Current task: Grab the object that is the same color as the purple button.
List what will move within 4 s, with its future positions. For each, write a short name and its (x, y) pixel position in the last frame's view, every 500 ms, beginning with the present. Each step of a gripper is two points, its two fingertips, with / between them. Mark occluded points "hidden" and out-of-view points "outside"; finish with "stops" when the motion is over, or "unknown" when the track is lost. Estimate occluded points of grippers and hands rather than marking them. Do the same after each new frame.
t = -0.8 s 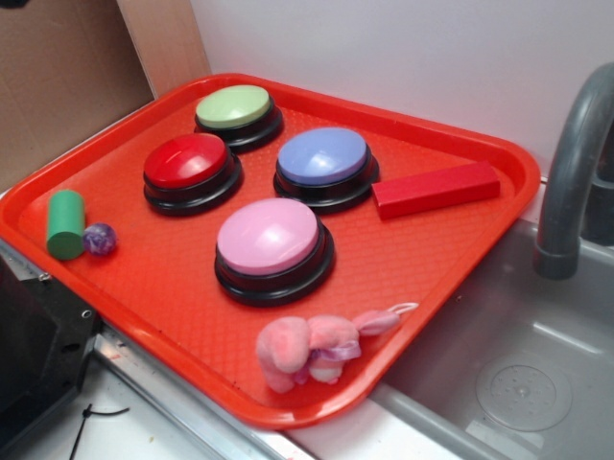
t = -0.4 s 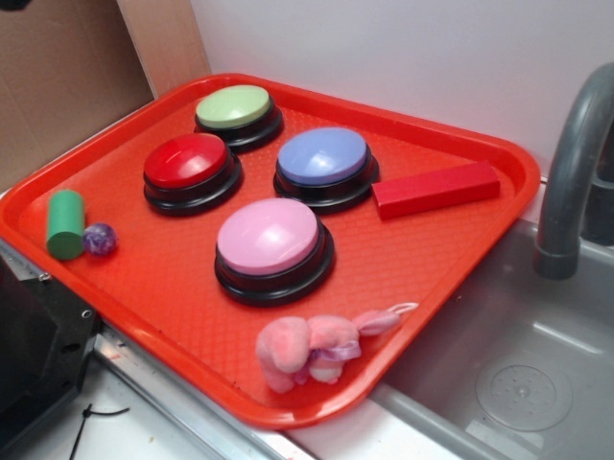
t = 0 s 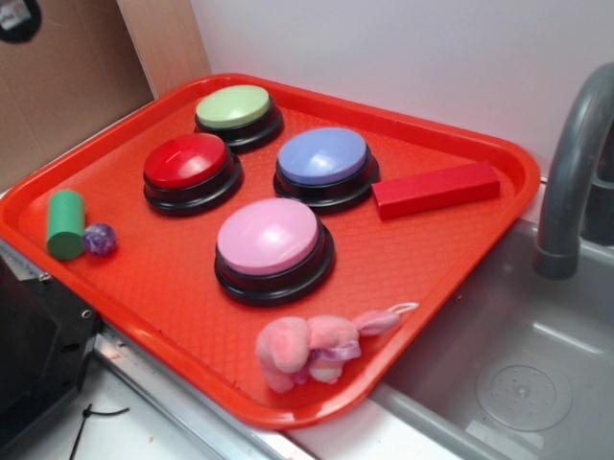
small purple ball: (100, 240) (100, 240) (100, 240) hidden hidden hidden hidden (85, 170) (76, 80)
robot's right gripper: outside/(30, 28) (64, 74)/(83, 117) (79, 123)/(84, 170) (110, 172)/(113, 218) (114, 211)/(111, 257) (119, 233)/(118, 270) (111, 230)/(115, 258) (100, 178)/(116, 199) (92, 79)/(118, 92)

